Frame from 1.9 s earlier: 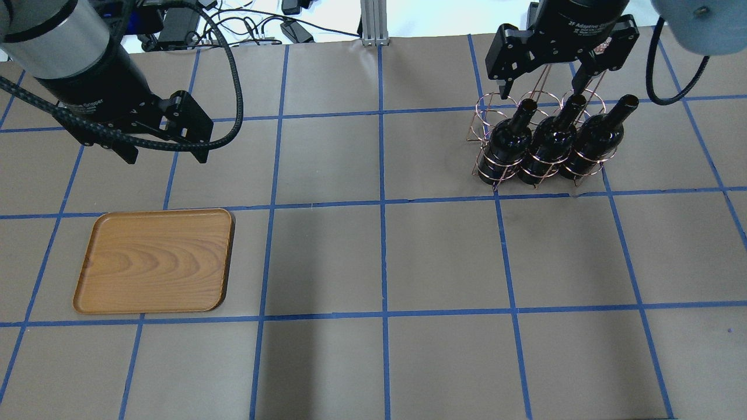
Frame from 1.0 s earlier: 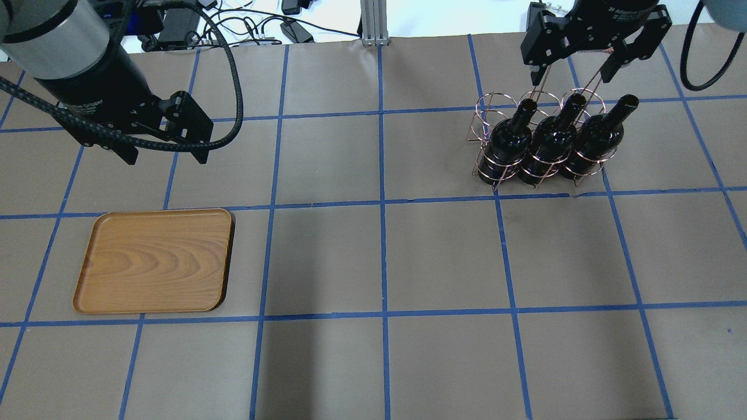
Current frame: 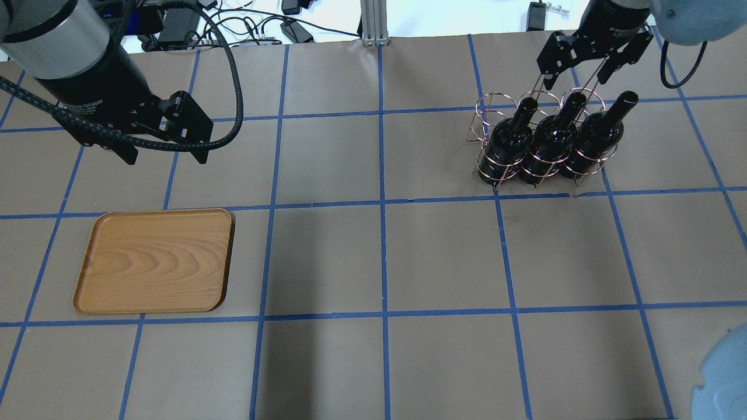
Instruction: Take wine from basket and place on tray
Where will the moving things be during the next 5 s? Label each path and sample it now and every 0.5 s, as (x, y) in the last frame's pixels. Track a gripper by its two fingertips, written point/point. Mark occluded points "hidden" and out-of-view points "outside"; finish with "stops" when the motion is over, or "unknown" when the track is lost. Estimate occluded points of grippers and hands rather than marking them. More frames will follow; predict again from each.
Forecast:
dark wine bottle: (552, 141) (552, 141) (552, 141) (552, 141) (553, 140) (566, 126) (545, 132) (481, 160) (413, 186) (363, 207) (359, 215)
robot's right gripper: (551, 82)/(602, 76) (552, 98)/(602, 93) (552, 108)/(598, 103) (556, 112)/(588, 109) (561, 110)/(582, 108) (571, 100)/(590, 98) (607, 72)/(632, 70) (498, 115)/(524, 114) (372, 154)/(393, 156) (350, 175)/(369, 178) (346, 185)/(364, 188)

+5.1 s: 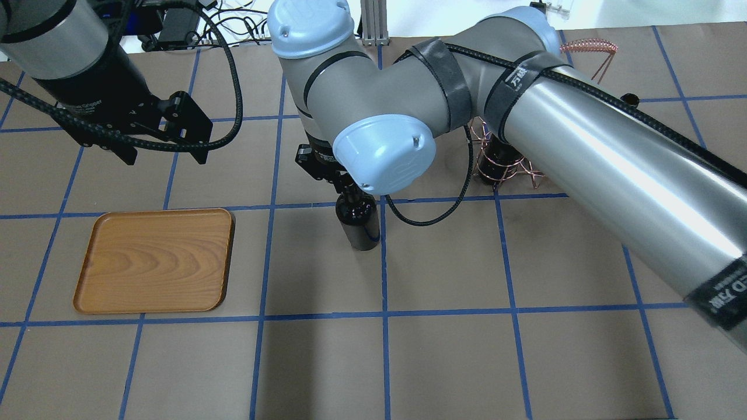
dark wine bottle: (360, 217) (360, 217) (360, 217) (360, 217) (360, 217) (360, 217) (360, 217) (360, 217) (360, 217) (360, 217) (336, 204)
robot's left gripper: (136, 159)/(202, 157) (136, 159)/(202, 158) (136, 159)/(202, 158) (136, 159)/(202, 158) (136, 159)/(202, 158) (141, 160)/(206, 158) (199, 151)/(260, 140) (286, 161)/(344, 149) (324, 187)/(378, 179) (343, 196)/(373, 193) (326, 184)/(345, 183)
robot's right gripper: (346, 186)/(365, 188) (349, 151)/(397, 155) (454, 89)/(517, 86) (518, 88)/(585, 83) (520, 99)/(585, 94) (520, 101)/(585, 96) stops

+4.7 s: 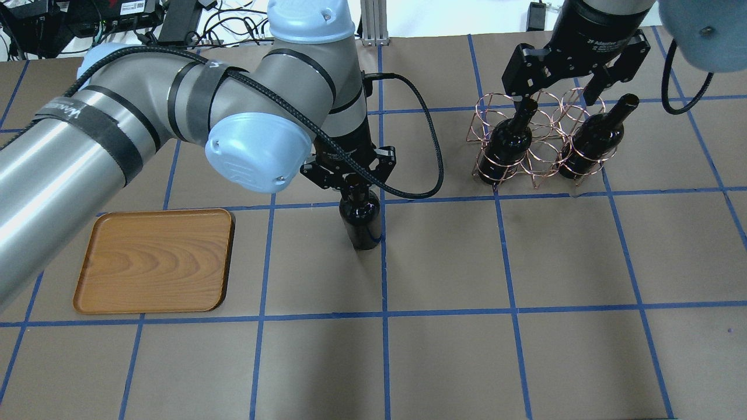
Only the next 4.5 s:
dark wine bottle: (361, 215) (311, 197) (240, 194) (177, 222) (114, 250) (100, 260) stops
robot's left gripper: (346, 194)/(365, 192) (293, 174)/(313, 173) (208, 170)/(227, 170) (107, 185)/(125, 186) (48, 230)/(64, 231) (40, 241)/(56, 242) (19, 236)/(61, 237) (7, 194)/(62, 192) (83, 141)/(149, 128) (163, 146)/(230, 133)

